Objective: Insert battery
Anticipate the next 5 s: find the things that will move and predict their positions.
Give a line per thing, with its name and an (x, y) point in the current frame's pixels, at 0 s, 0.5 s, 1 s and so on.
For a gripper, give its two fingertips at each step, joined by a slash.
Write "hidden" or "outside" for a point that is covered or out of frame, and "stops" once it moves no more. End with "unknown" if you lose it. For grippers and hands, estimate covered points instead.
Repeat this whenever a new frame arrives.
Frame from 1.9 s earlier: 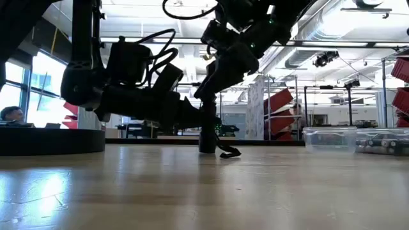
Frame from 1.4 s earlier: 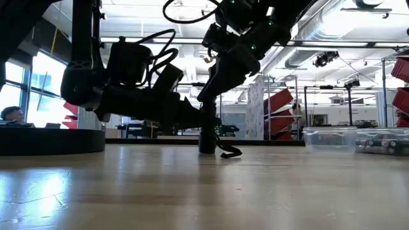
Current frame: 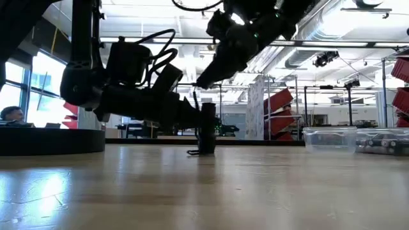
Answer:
black flashlight with wrist strap: (207, 128) (208, 127) (209, 126) (208, 124) (208, 117) (207, 110) (206, 115) (205, 127) stops
left gripper: (215, 121)/(220, 121) (216, 120)/(220, 120) (216, 119)/(220, 119) (216, 117)/(221, 117) (216, 112)/(221, 112) (216, 107)/(222, 106) (214, 110)/(222, 109) (210, 118)/(221, 118) stops
right gripper: (195, 84)/(199, 85) (197, 80)/(198, 84) (198, 82)/(196, 84) (198, 85)/(195, 83) (198, 80)/(196, 80) (199, 74)/(197, 78) (199, 77)/(197, 80) (200, 86)/(196, 85) (194, 86)/(192, 86) stops

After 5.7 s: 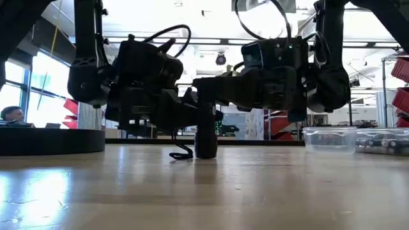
black flashlight with wrist strap: (206, 125) (207, 125) (208, 125) (208, 125) (209, 125) (207, 124) (201, 124) (198, 124) (197, 124) (197, 124) (193, 125)
left gripper: (208, 117)/(222, 116) (209, 117)/(224, 116) (210, 117)/(224, 117) (210, 118)/(224, 117) (211, 118)/(225, 117) (210, 118)/(223, 117) (206, 119)/(215, 118) (203, 120)/(210, 119) (203, 121)/(208, 120) (203, 122)/(208, 121) (200, 124)/(204, 123)
right gripper: (193, 83)/(198, 84) (194, 83)/(201, 85) (194, 84)/(202, 86) (194, 84)/(202, 86) (195, 84)/(203, 87) (193, 86)/(201, 87) (188, 89)/(195, 89) (186, 92)/(191, 91) (185, 95)/(189, 95) (184, 97)/(187, 97) (184, 99)/(187, 99)

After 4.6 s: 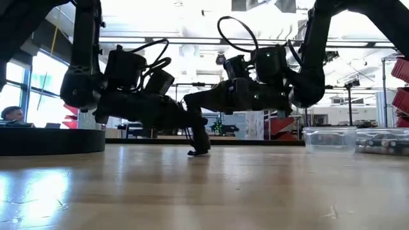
black flashlight with wrist strap: (197, 125) (192, 125) (191, 126) (190, 126) (188, 127) (185, 128) (184, 129) (186, 127) (187, 123) (185, 121) (181, 123)
left gripper: (203, 122)/(208, 121) (199, 124)/(203, 123) (198, 125)/(202, 124) (197, 125)/(202, 125) (195, 128)/(200, 126) (192, 131)/(197, 130) (192, 133)/(198, 131) (195, 131)/(201, 128) (195, 128)/(203, 125) (190, 127)/(201, 125) (185, 128)/(200, 128)
right gripper: (184, 98)/(187, 98) (184, 100)/(187, 100) (184, 101)/(186, 101) (185, 102)/(186, 102) (187, 105)/(189, 105) (189, 110)/(190, 109) (190, 115)/(188, 110) (192, 114)/(187, 103) (208, 96)/(198, 86) (216, 83)/(198, 67) (218, 86)/(191, 61)

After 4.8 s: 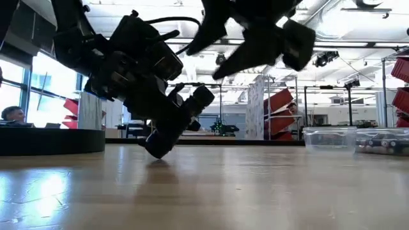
black flashlight with wrist strap: (180, 122) (183, 123) (182, 123) (180, 123) (182, 124) (184, 125) (185, 126) (185, 127) (186, 127) stops
left gripper: (183, 128)/(199, 127) (187, 128)/(201, 128) (185, 129)/(201, 129) (184, 129)/(200, 130) (187, 130)/(202, 130) (190, 131)/(203, 131) (192, 132)/(204, 131) (193, 133)/(204, 132) (195, 133)/(205, 131) (200, 131)/(208, 127) (202, 138)/(207, 129)
right gripper: (213, 78)/(187, 54) (226, 99)/(197, 73) (216, 106)/(196, 86) (211, 110)/(194, 95) (212, 111)/(196, 96) (213, 112)/(199, 98) (213, 113)/(199, 99) (210, 114)/(199, 100) (206, 116)/(198, 102) (202, 115)/(192, 103) (205, 114)/(194, 101)

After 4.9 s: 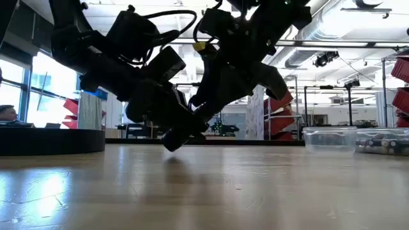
left gripper: (203, 139)/(207, 128) (195, 137)/(206, 130) (191, 137)/(205, 131) (190, 137)/(204, 131) (189, 137)/(204, 131) (189, 137)/(204, 131) (188, 136)/(204, 131) (189, 135)/(205, 131) (188, 135)/(203, 132) (187, 135)/(200, 134) (184, 136)/(197, 134)
right gripper: (201, 115)/(192, 103) (220, 111)/(202, 93) (224, 108)/(205, 89) (220, 109)/(203, 91) (219, 112)/(202, 95) (218, 115)/(202, 98) (216, 116)/(201, 99) (215, 115)/(202, 101) (211, 117)/(201, 105) (204, 118)/(200, 110) (197, 119)/(198, 114)

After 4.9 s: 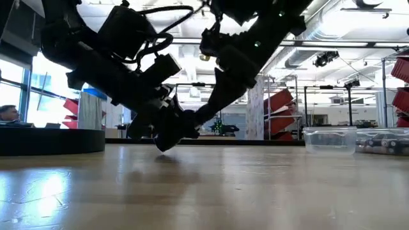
black flashlight with wrist strap: (182, 127) (174, 125) (166, 124) (168, 122) (173, 121) (178, 119) (178, 119) (178, 119) (178, 118) (179, 119) (178, 116)
left gripper: (185, 136)/(198, 135) (178, 134)/(193, 131) (171, 131)/(187, 128) (173, 130)/(189, 126) (177, 129)/(193, 126) (181, 127)/(196, 125) (180, 127)/(196, 124) (180, 127)/(196, 124) (181, 127)/(196, 124) (184, 128)/(194, 125) (182, 123)/(193, 121)
right gripper: (199, 119)/(198, 114) (191, 115)/(196, 114) (184, 111)/(193, 114) (191, 107)/(195, 106) (202, 104)/(197, 96) (213, 100)/(199, 86) (211, 103)/(198, 87) (208, 104)/(197, 89) (204, 103)/(199, 91) (200, 103)/(199, 97) (193, 102)/(203, 104)

